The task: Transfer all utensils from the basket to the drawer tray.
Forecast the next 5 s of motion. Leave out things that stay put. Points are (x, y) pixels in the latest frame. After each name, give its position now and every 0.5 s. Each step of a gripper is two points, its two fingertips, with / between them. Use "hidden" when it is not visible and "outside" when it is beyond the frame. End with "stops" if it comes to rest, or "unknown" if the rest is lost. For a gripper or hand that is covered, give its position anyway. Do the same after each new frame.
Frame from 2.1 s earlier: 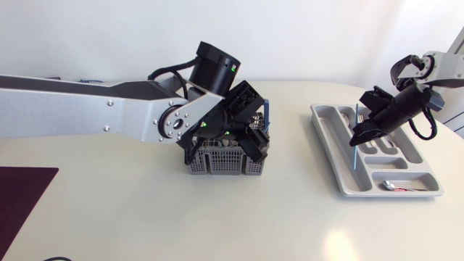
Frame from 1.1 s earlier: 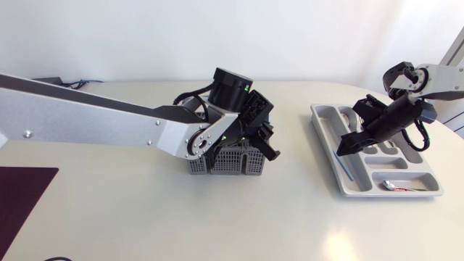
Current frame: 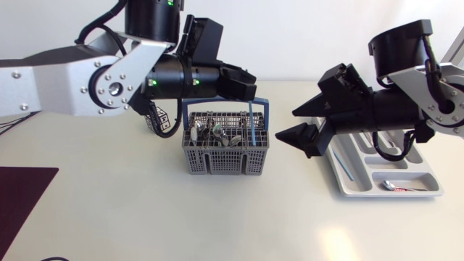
blue straw: (252, 125) (254, 112) (248, 116) (269, 132) (348, 131) (344, 155) (338, 162) stops
robot's left gripper: (256, 78)/(257, 78) (254, 70)/(254, 70) (245, 65)/(253, 63) (197, 6)/outside (182, 67)/(203, 76) (178, 114)/(195, 135) (184, 130)/(199, 158) (191, 130)/(207, 157) (193, 133)/(208, 160) stops
robot's right gripper: (274, 138)/(293, 115) (244, 121)/(256, 108) (245, 120)/(246, 119) (267, 144)/(268, 144) (351, 138)/(351, 138) (345, 155)/(354, 154) (289, 134)/(302, 133) (242, 133)/(256, 139) (230, 137)/(238, 140) (230, 136)/(231, 136) (234, 130)/(234, 130)

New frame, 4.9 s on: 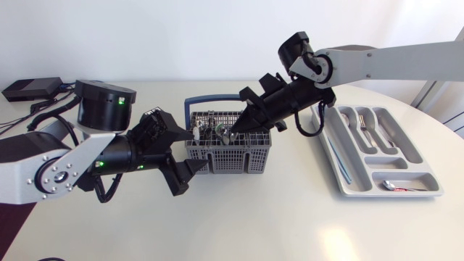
small metal spoon: (232, 146) (238, 133) (294, 124) (393, 155) hidden hidden hidden hidden (401, 186) stops
robot's left gripper: (195, 135)/(210, 163) (194, 136)/(210, 163) (196, 137)/(211, 164) (201, 140)/(216, 169) (205, 143)/(219, 173) (204, 143)/(219, 172) (205, 144)/(220, 173) stops
robot's right gripper: (232, 132)/(232, 132) (240, 117)/(240, 117) (298, 115)/(298, 115) (401, 154)/(401, 154) (413, 181)/(413, 181) (405, 182)/(405, 182) (411, 181)/(411, 181) (399, 200)/(399, 200) (393, 185)/(393, 185) (379, 182)/(397, 191) (333, 122)/(362, 128)

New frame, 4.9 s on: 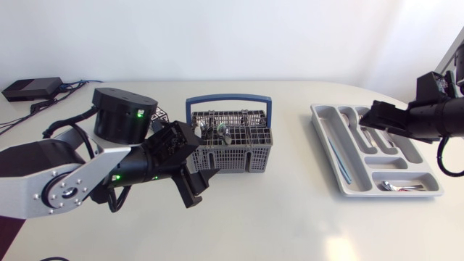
small metal spoon: (228, 147) (228, 147) (228, 147) (227, 147) (223, 140) (238, 132) (309, 138) (385, 154) (394, 175) (399, 187) (399, 187)
robot's left gripper: (206, 141)/(221, 171) (208, 141)/(224, 172) (205, 139)/(220, 168) (203, 137)/(219, 166) (203, 137)/(219, 166) (204, 137)/(220, 166) (206, 137)/(222, 167) (210, 141)/(225, 171) (209, 140)/(224, 170) (209, 136)/(225, 166) (224, 131)/(237, 154)
robot's right gripper: (357, 124)/(387, 133) (251, 157)/(276, 149) (222, 145)/(241, 138) (226, 139)/(228, 138) (225, 132)/(225, 132) (228, 118)/(228, 118) (303, 108)/(303, 108) (396, 153)/(396, 153) (400, 174)/(412, 174) (349, 146)/(382, 140) (323, 145)/(354, 137)

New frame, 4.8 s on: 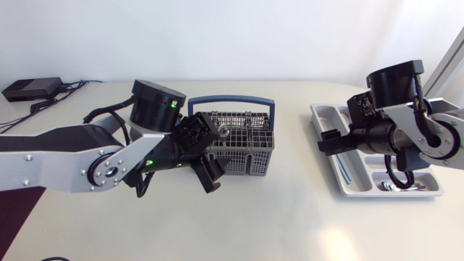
robot's left gripper: (217, 135)/(232, 161) (229, 125)/(242, 145) (221, 118)/(235, 137) (217, 118)/(231, 137) (217, 124)/(229, 146) (222, 96)/(225, 123) (223, 113)/(220, 138) (207, 120)/(210, 132) (205, 125)/(205, 127) (203, 117)/(203, 117) (198, 113)/(198, 113)
robot's right gripper: (327, 141)/(359, 134) (321, 149)/(351, 141) (319, 152)/(350, 144) (317, 153)/(348, 146) (316, 157)/(346, 149) (314, 159)/(344, 150) (310, 161)/(340, 152) (310, 161)/(339, 152) (310, 164)/(340, 155) stops

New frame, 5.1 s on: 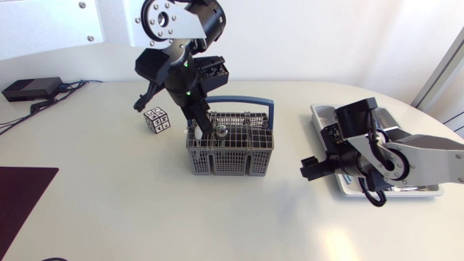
small metal spoon: (212, 137) (211, 134) (204, 119) (208, 110) (250, 127) (268, 146) (266, 149) (280, 156) (331, 162) (381, 169) (400, 182)
robot's left gripper: (198, 113)/(198, 113) (192, 109)/(192, 109) (181, 95)/(181, 95) (173, 71)/(173, 71) (233, 116)/(233, 116) (248, 130)/(248, 130) (249, 133)/(250, 134) (236, 77)/(260, 83) (186, 87)/(206, 102) (192, 108)/(210, 128) (191, 129)/(207, 150)
robot's right gripper: (308, 166)/(338, 157) (307, 167)/(336, 157) (306, 167)/(335, 156) (301, 155)/(330, 142) (279, 161)/(309, 129) (258, 160)/(274, 138) (260, 149)/(262, 146) (259, 165)/(259, 165) (331, 175)/(332, 175) (379, 172)/(379, 172) (399, 186)/(398, 180)

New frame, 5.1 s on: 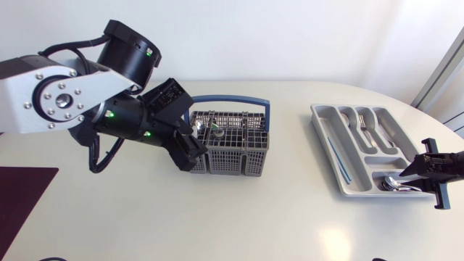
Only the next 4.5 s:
robot's left gripper: (192, 131)/(208, 152) (201, 124)/(216, 144) (207, 125)/(217, 141) (205, 126)/(213, 144) (217, 131)/(224, 148) (219, 124)/(227, 141) (222, 126)/(230, 142) (224, 129)/(228, 139) (224, 130)/(226, 134) (224, 131)/(224, 132)
robot's right gripper: (400, 187)/(399, 178) (390, 185)/(389, 160) (358, 188)/(357, 157) (333, 197)/(332, 166) (327, 195)/(327, 164) (325, 194)/(324, 163) stops

